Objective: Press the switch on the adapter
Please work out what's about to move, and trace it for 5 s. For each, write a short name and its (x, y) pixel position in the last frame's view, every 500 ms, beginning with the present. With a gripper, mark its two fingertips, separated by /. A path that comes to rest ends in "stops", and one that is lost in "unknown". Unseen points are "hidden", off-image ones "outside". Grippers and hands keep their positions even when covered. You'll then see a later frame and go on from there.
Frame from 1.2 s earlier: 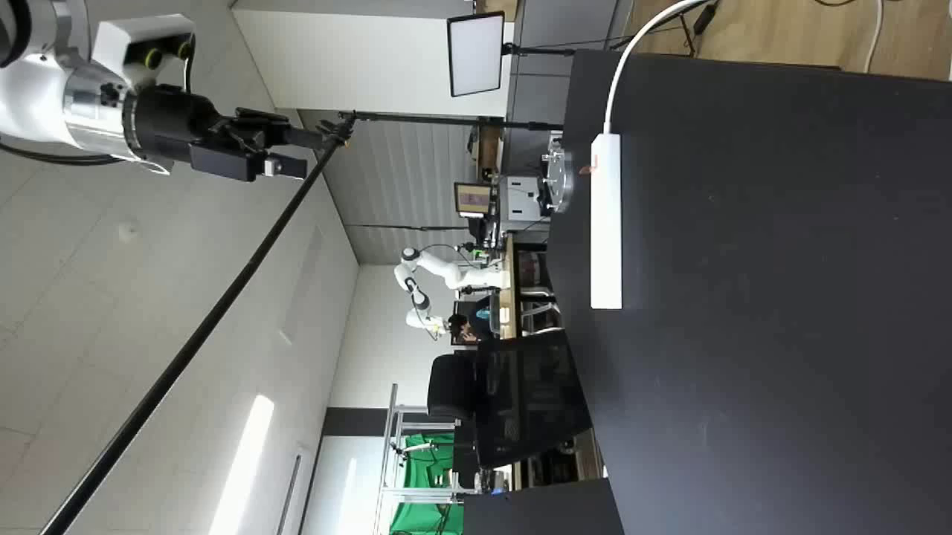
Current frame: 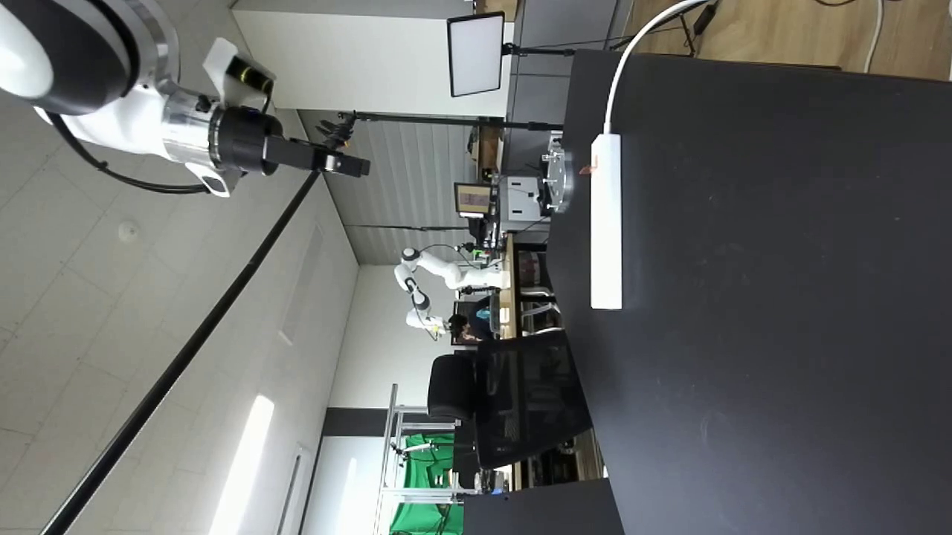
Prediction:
black robot gripper: (369, 168)/(366, 165) (464, 180)/(472, 157) (495, 180)/(507, 150) (520, 172)/(533, 144) (543, 158)/(555, 139) (567, 148)/(576, 138) (587, 151)/(590, 149) (582, 154)/(585, 153) (591, 155)/(593, 153) stops

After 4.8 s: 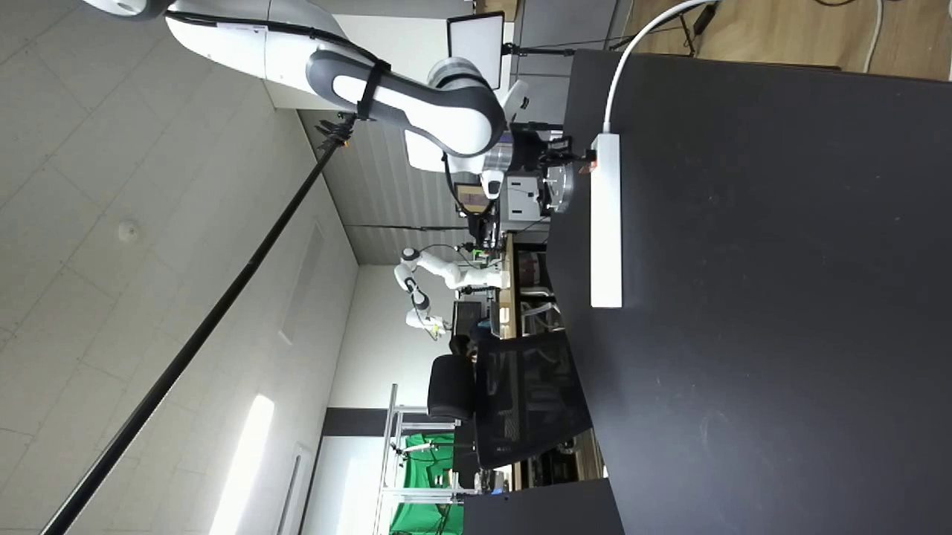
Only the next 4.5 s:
black robot gripper: (595, 156)/(597, 155) (595, 157)/(597, 155) (595, 157)/(597, 154) (595, 155)/(597, 152) (595, 155)/(597, 152) (597, 157)/(598, 154) (598, 159)/(598, 156) (599, 158)/(601, 155) (590, 160)/(592, 157) (556, 169)/(557, 166)

